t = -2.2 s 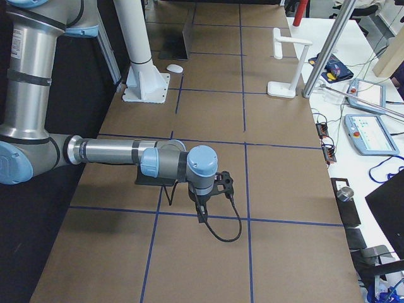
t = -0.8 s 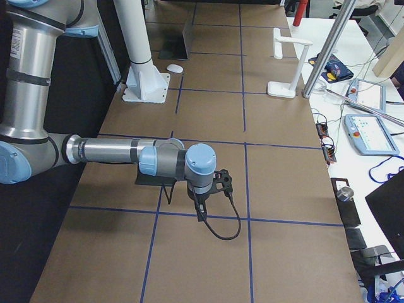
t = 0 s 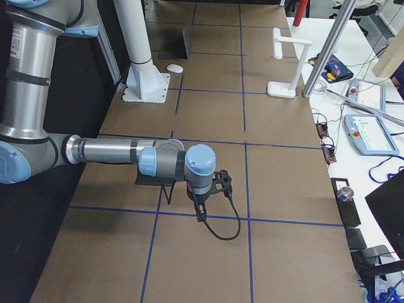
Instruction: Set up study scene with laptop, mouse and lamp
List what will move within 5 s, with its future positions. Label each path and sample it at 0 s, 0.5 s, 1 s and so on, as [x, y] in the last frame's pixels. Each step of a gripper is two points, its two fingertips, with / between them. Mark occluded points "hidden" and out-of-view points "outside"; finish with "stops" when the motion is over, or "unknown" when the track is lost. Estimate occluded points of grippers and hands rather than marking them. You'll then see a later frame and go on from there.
grey laptop: [179, 39] [179, 39] [179, 39] [179, 39] [179, 39] [179, 39] [179, 39] [179, 39] [179, 40] [179, 42] [191, 43]
robot's left gripper: outside/[209, 1] [203, 3]/[203, 7] [194, 13]/[200, 19] [187, 15]/[196, 20] [184, 15]/[194, 20] [181, 14]/[191, 20] [181, 16]/[191, 21] [180, 20]/[191, 24] [181, 24]/[188, 27] [187, 26]/[188, 26] [197, 21]/[198, 21]

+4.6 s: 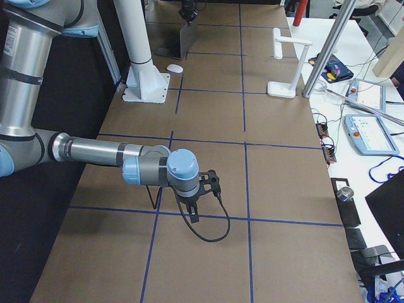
grey laptop: [179, 42] [192, 43] [204, 47] [213, 59] [220, 70] [227, 82] [229, 84] [232, 86] [235, 86] [238, 86] [240, 86]
robot's left gripper: [188, 25]/[189, 25] [199, 21]/[199, 21] [210, 26]/[211, 26] [221, 36]/[222, 36] [231, 48]/[232, 48] [239, 57]/[240, 57] [242, 62]/[243, 62] [246, 64]/[246, 64] [251, 64]/[252, 64] [255, 62]/[266, 59] [250, 60]/[262, 58]

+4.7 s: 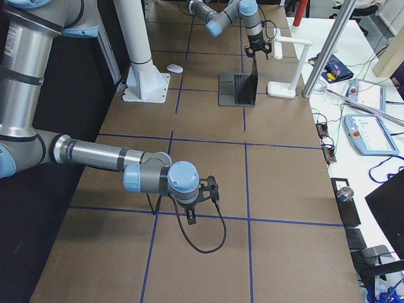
black mouse pad: hidden hidden hidden [156, 175] [156, 175] [156, 174] [156, 173] [155, 172] [169, 160] [193, 139] [212, 123]
robot's left gripper: [255, 61]/[266, 59] [244, 56]/[256, 54] [233, 49]/[245, 48] [218, 48]/[230, 48] [200, 48]/[211, 50] [194, 51]/[205, 53] [194, 51]/[204, 53] [194, 51]/[204, 53] [194, 51]/[205, 53] [195, 50]/[205, 52] [190, 51]/[199, 55]
robot's right gripper: [188, 195]/[192, 217] [191, 187]/[193, 209] [198, 169]/[195, 190] [187, 169]/[184, 188] [177, 175]/[173, 193] [174, 176]/[169, 192] [169, 176]/[166, 190] [168, 181]/[167, 184] [178, 164]/[178, 164] [202, 144]/[202, 145] [223, 125]/[223, 125]

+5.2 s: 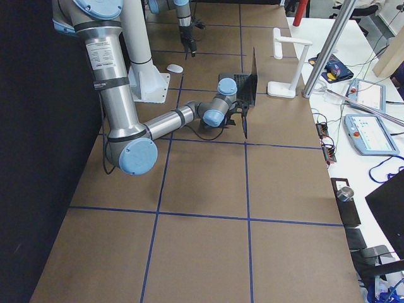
black mouse pad: [220, 117] [228, 115] [234, 115] [234, 119] stops
robot's left gripper: [186, 52]/[193, 56] [180, 49]/[184, 55] [179, 49]/[182, 55] [178, 51]/[178, 58] [178, 51]/[174, 59] [178, 54]/[171, 62] [178, 60]/[171, 67] [178, 63]/[171, 70] [178, 63]/[171, 71] stops
robot's right gripper: [229, 121]/[229, 121] [240, 116]/[240, 117] [244, 116]/[244, 117] [246, 112]/[243, 120] [249, 106]/[243, 119] stops

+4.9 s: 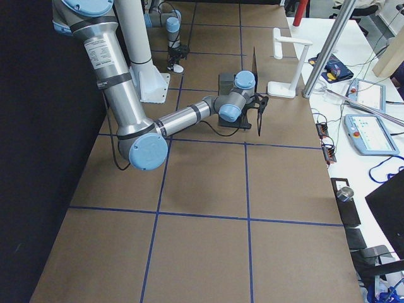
white computer mouse: [175, 68] [179, 66] [182, 64] [186, 67] [196, 81] [205, 95] [216, 101] [226, 106] [235, 111] [237, 112] [237, 114]
robot's left gripper: [177, 65]/[172, 71] [177, 63]/[172, 68] [181, 60]/[176, 64] [189, 63]/[184, 67] [199, 74]/[195, 78] [206, 93]/[204, 98] [216, 105]/[215, 111] [225, 110]/[225, 117] [235, 110]/[235, 116] stops
robot's right gripper: [249, 107]/[243, 121] [249, 105]/[242, 120] [250, 111]/[243, 126] [249, 126]/[242, 142] [245, 138]/[238, 155] [243, 143]/[237, 160] [242, 144]/[235, 162] stops

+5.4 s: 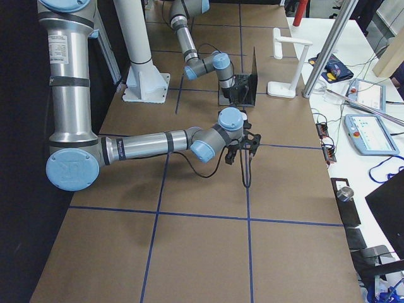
robot's left gripper: [235, 108]/[236, 117] [234, 105]/[234, 114] [230, 95]/[231, 103] [223, 73]/[221, 81] [221, 58]/[218, 65] [220, 40]/[215, 46] [226, 18]/[220, 23] [228, 2]/[223, 7] outside/[223, 2] stops
robot's right gripper: [239, 143]/[233, 161] [239, 145]/[232, 162] [238, 150]/[232, 169] [236, 153]/[231, 172] [231, 159]/[226, 179] [222, 170]/[219, 190] [217, 184]/[217, 205] [215, 185]/[217, 207] [213, 181]/[215, 203] [209, 188]/[210, 210] [208, 189]/[210, 211]

